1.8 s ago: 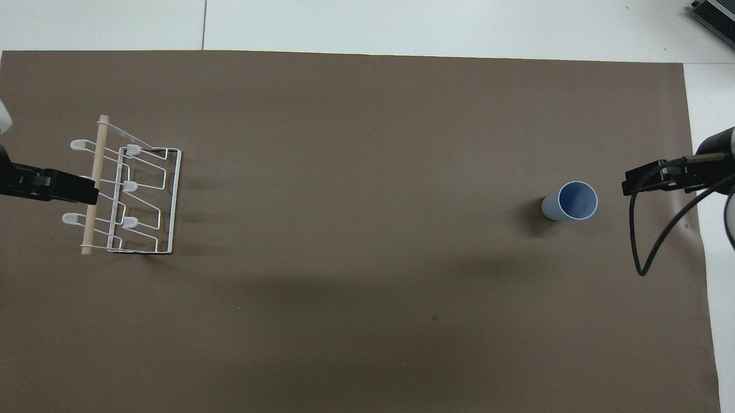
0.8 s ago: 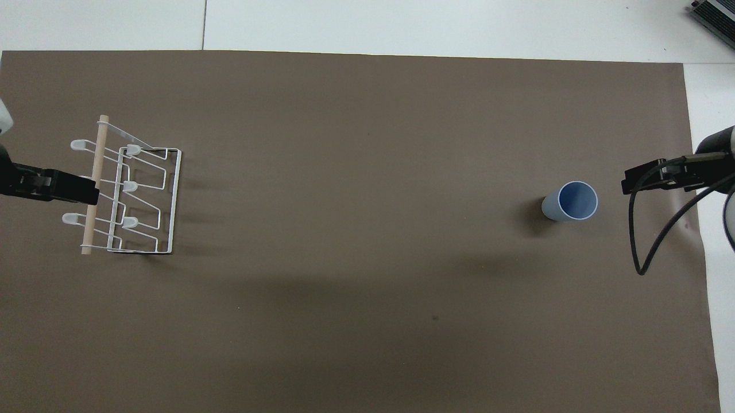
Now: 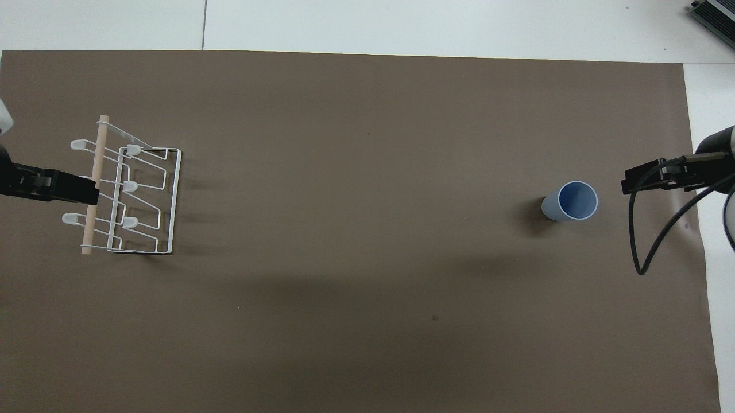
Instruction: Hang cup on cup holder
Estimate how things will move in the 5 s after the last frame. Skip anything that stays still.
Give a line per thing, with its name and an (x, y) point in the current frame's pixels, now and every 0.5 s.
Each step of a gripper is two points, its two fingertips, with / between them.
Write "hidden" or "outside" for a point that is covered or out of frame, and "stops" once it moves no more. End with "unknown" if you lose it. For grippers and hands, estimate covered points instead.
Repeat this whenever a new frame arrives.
blue plastic cup: (570, 202) (570, 202) (570, 202) (570, 202) (570, 202) (570, 202) (570, 202) (570, 202) (570, 202) (568, 202) (559, 175)
robot's right gripper: (685, 184)/(627, 187) (685, 184)/(627, 187) (685, 184)/(627, 187) (676, 175)/(619, 178) (641, 184)/(590, 188) (596, 186)/(552, 190) (576, 198)/(534, 203) (573, 203)/(533, 207) (559, 204)/(542, 205) (552, 204)/(550, 204) (542, 186)/(540, 186)

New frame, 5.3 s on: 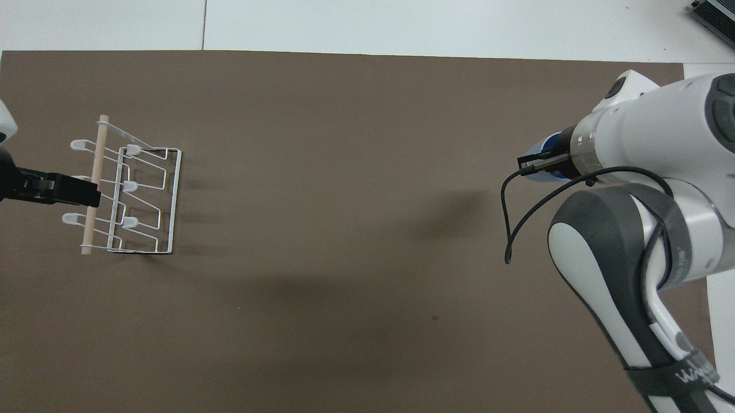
blue plastic cup: (554, 157) (517, 149) (439, 132) (297, 154) (248, 158) stops
robot's left gripper: (93, 198)/(27, 192) (76, 198)/(10, 193) (112, 195)/(68, 160) (210, 210)/(183, 152) (235, 203)/(221, 138) (225, 191)/(221, 124) (233, 185)/(227, 117) (244, 188)/(237, 120) (258, 192)/(248, 124) (257, 192)/(249, 129) (256, 194)/(248, 132)
robot's right gripper: (534, 163)/(532, 164) (459, 151)/(456, 152) (357, 124)/(354, 124) (271, 142)/(269, 140) (248, 142)/(246, 139) stops

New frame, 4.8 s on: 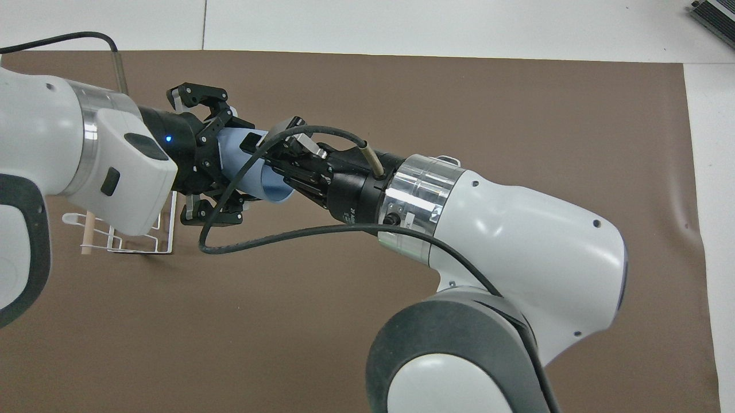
blue plastic cup: (247, 162) (245, 165) (243, 166) (243, 167) (245, 168) (245, 167) (230, 170) (212, 174) (111, 154) (76, 132) (77, 125)
robot's left gripper: (256, 193)/(248, 131) (253, 196)/(246, 135) (253, 197)/(245, 136) (252, 198)/(245, 137) (252, 198)/(245, 137) (248, 197)/(240, 144) (231, 201)/(224, 149) (153, 202)/(145, 151) (77, 181)/(70, 128) (74, 158)/(78, 110) (69, 142)/(74, 99)
robot's right gripper: (248, 146)/(246, 143) (245, 148)/(243, 146) (245, 150)/(243, 147) (244, 151)/(242, 148) (245, 151)/(242, 148) (267, 163)/(238, 124) (275, 167)/(240, 119) (313, 139)/(269, 107) (399, 101)/(346, 105) (480, 115)/(430, 130) (585, 133)/(534, 141)

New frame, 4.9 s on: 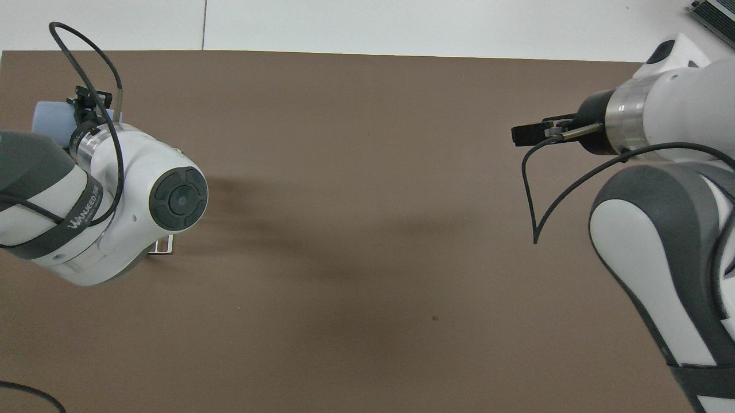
blue plastic cup: (72, 126) (97, 119) (101, 118) (89, 124) (95, 133) (100, 138) (118, 142) (144, 153) (151, 157) stops
robot's left gripper: (64, 145)/(69, 101) (95, 131)/(107, 92) (85, 139)/(93, 99) (80, 146)/(92, 106) (86, 156)/(99, 118) (86, 155)/(100, 117) (88, 156)/(104, 115) (87, 154)/(106, 108) (98, 160)/(84, 107) (106, 184)/(68, 139) (109, 201)/(54, 179)
robot's right gripper: (576, 128)/(526, 137) (592, 139)/(540, 145) (608, 160)/(557, 164) (625, 168)/(574, 170) (635, 167)/(584, 170) (642, 166)/(590, 169) stops

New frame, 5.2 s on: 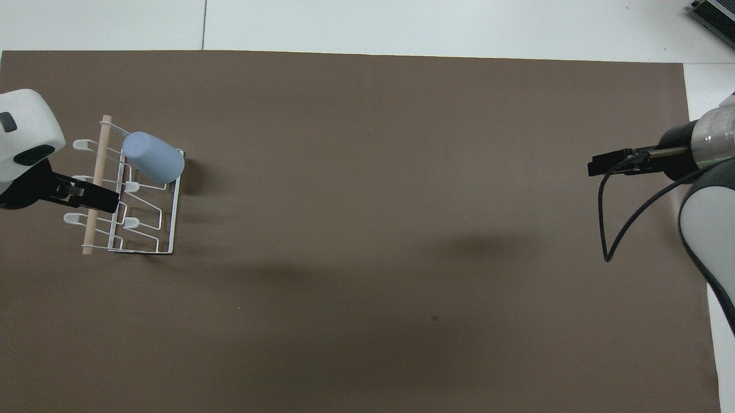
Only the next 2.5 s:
robot's left gripper: (111, 204)/(51, 191) (78, 210)/(12, 203) (67, 206)/(1, 201) (66, 206)/(1, 202) (68, 205)/(3, 201) (51, 207)/outside

